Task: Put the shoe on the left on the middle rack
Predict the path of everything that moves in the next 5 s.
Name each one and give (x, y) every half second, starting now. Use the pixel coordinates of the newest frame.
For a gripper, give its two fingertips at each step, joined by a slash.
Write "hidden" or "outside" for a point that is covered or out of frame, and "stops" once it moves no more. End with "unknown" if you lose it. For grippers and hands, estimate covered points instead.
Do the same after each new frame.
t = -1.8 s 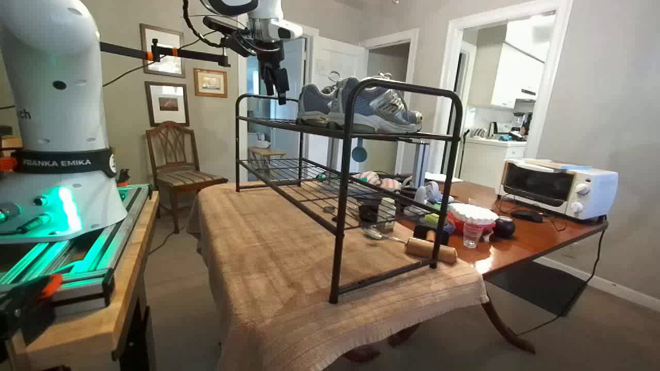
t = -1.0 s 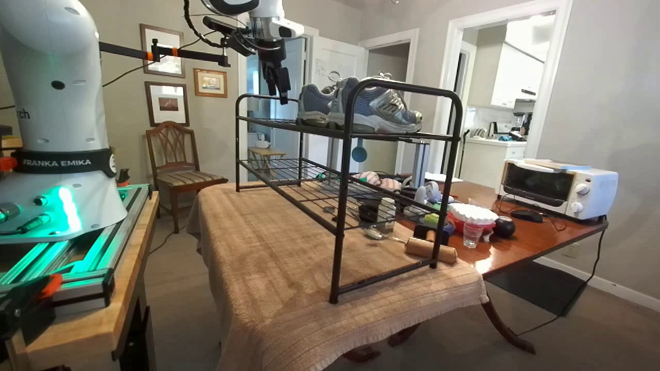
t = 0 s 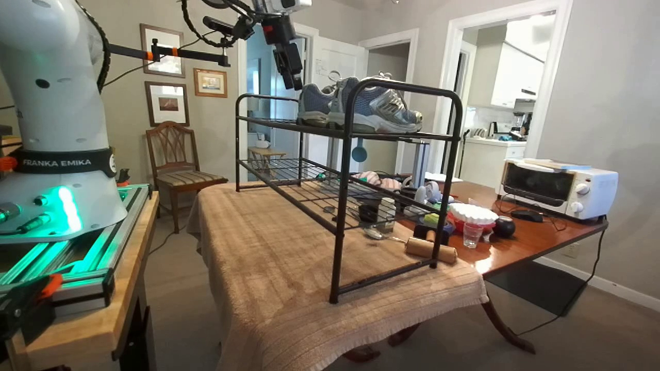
gripper: (299, 90)/(290, 90) (296, 85)/(290, 86) (299, 80)/(292, 83) (323, 73)/(308, 77) (320, 88)/(303, 89) (318, 97)/(301, 97) (323, 94)/(305, 94) (326, 91)/(310, 90) (326, 91)/(313, 88) (324, 93)/(314, 88) (317, 98)/(311, 91)

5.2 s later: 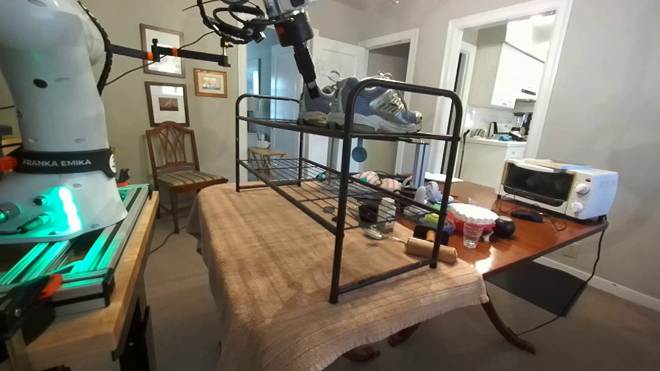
blue and silver sneaker: (329, 105) (329, 105) (329, 105) (329, 105) (329, 105) (329, 105) (329, 105) (329, 104) (329, 101) (326, 96) (312, 87)
gripper: (315, 98)/(312, 92) (312, 99)/(313, 90) (308, 102)/(313, 92) (297, 105)/(306, 96) (298, 101)/(310, 91) (298, 96)/(312, 87) (297, 101)/(314, 91) (302, 108)/(313, 102) (306, 109)/(310, 107) (304, 107)/(306, 106) (292, 97)/(294, 96)

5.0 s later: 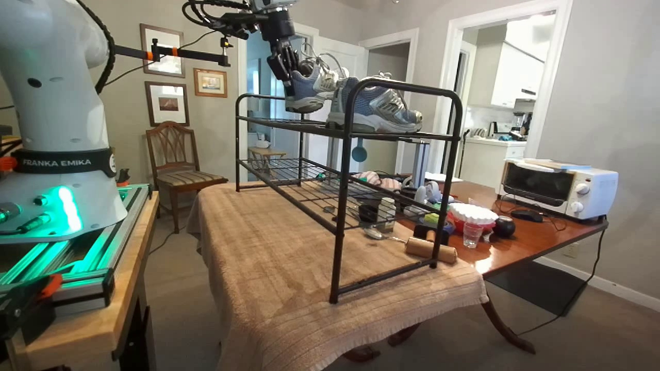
blue and silver sneaker: (312, 87) (297, 78) (285, 76) (268, 79) (257, 86) (249, 93) (243, 103) (240, 115) (238, 128) (238, 135) (240, 139)
gripper: (292, 97)/(294, 96) (282, 88)/(283, 88) (273, 85)/(273, 85) (263, 86)/(263, 86) (258, 90)/(256, 89) (254, 95)/(252, 95) (254, 105)/(252, 105) (251, 117)/(248, 117) (248, 130)/(245, 130) (250, 137)/(247, 137) (248, 141)/(246, 141)

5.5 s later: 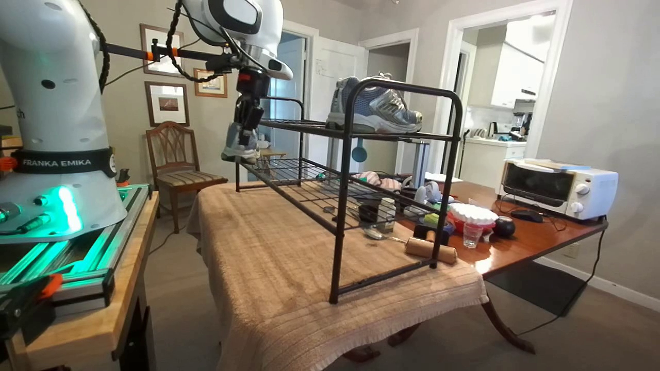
blue and silver sneaker: (241, 143) (246, 147) (252, 148) (259, 150) (266, 153) (275, 158) (285, 164) (295, 170) (304, 173) stops
gripper: (244, 145)/(242, 145) (242, 148)/(241, 148) (241, 149)/(241, 149) (243, 149)/(244, 149) (244, 150)/(246, 150) (245, 153)/(248, 153) (251, 160)/(254, 160) (258, 169)/(262, 169) (268, 174)/(271, 174) (272, 179)/(275, 178) (272, 179)/(276, 178)

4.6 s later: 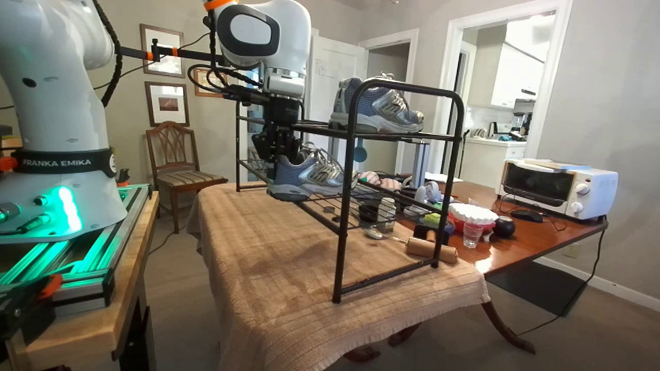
blue and silver sneaker: (308, 175) (308, 175) (308, 175) (313, 176) (316, 176) (325, 175) (333, 173) (331, 174) (326, 175) stops
gripper: (272, 179)/(275, 178) (272, 179)/(276, 178) (267, 179)/(284, 176) (280, 181)/(289, 179) (280, 180)/(297, 176) (293, 181)/(298, 179) (299, 181)/(300, 180) (303, 181)/(305, 180) (305, 178)/(309, 173) stops

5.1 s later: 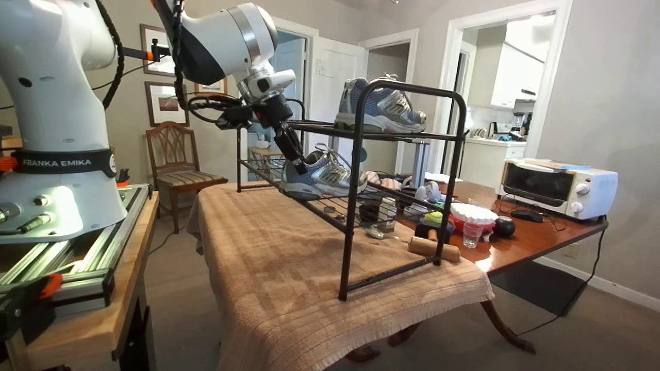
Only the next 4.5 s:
gripper: (304, 173)/(306, 170) (304, 169)/(304, 169) (307, 168)/(308, 166) (309, 168)/(310, 165) (314, 166)/(314, 165) (316, 163)/(316, 163) (317, 160)/(316, 161) (317, 158)/(316, 160) (316, 156)/(315, 159) (313, 155)/(312, 159)

